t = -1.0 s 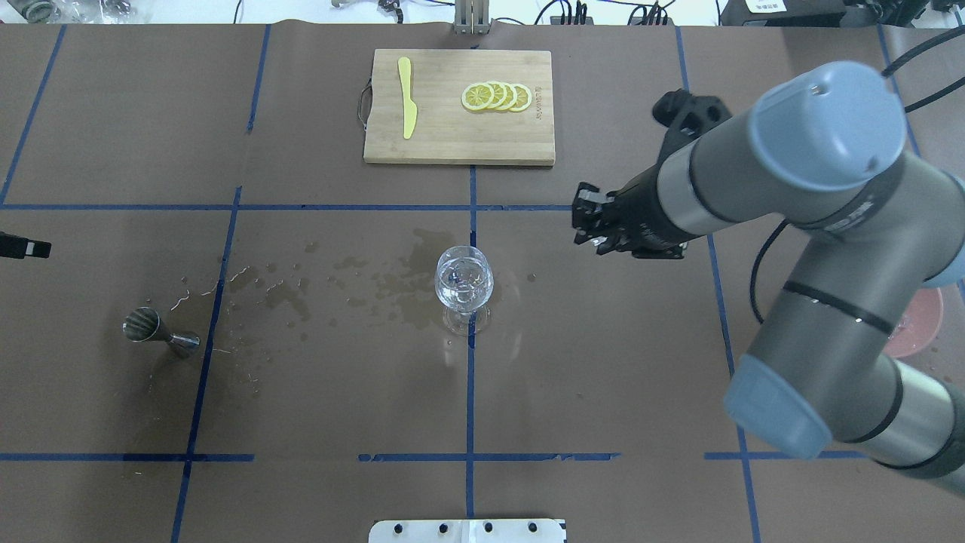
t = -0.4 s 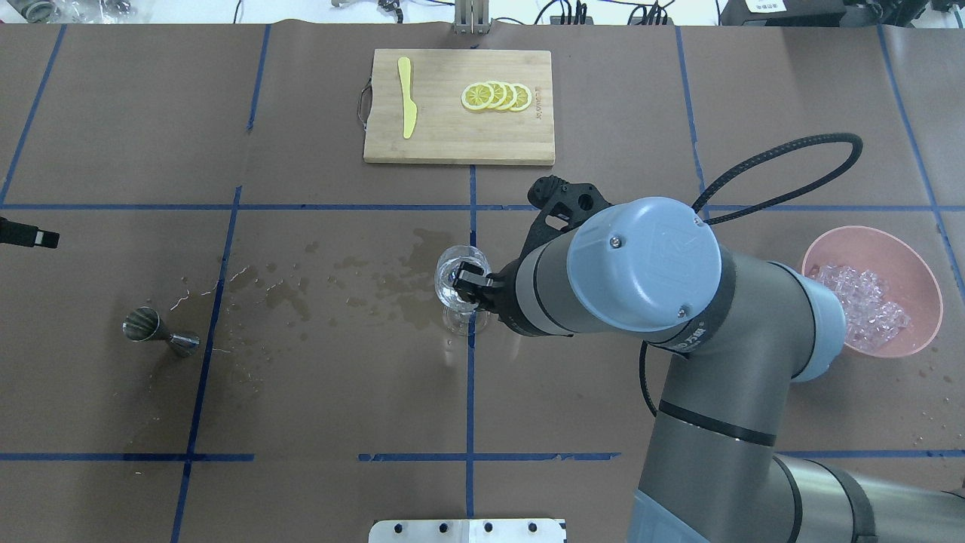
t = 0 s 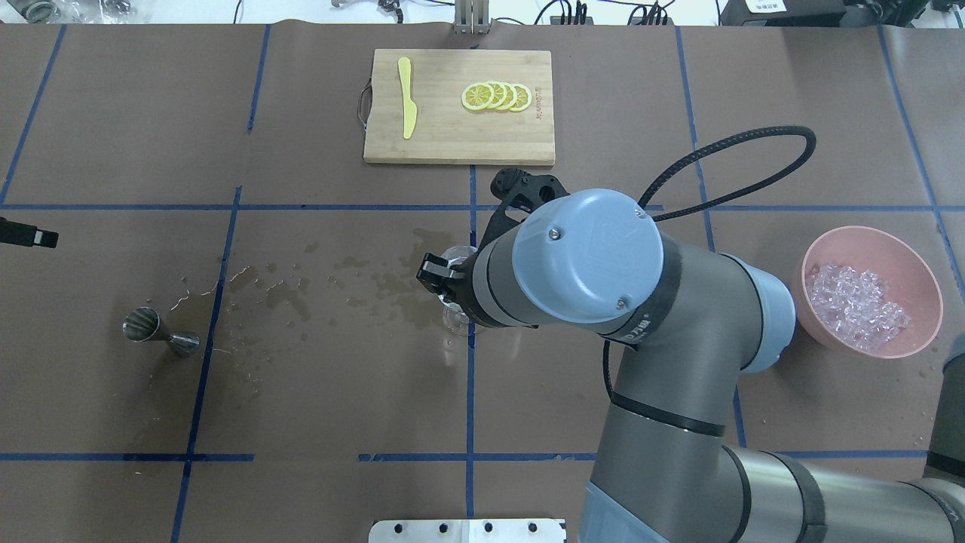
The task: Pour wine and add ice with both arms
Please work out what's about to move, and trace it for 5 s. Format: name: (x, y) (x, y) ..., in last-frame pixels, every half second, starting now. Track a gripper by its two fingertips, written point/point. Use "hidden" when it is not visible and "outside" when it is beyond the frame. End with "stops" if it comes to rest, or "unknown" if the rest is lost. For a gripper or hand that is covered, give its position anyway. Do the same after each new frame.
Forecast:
robot's left gripper: (8, 232)/(53, 241) (8, 232)/(52, 241) (7, 232)/(51, 242) (4, 234)/(49, 244) outside/(33, 235) outside outside outside outside outside outside
robot's right gripper: (454, 295)/(473, 304) (444, 265)/(463, 273) (442, 253)/(471, 267) (433, 239)/(494, 268) (557, 192)/(617, 229) (741, 163)/(808, 183) (910, 144)/outside outside outside outside outside

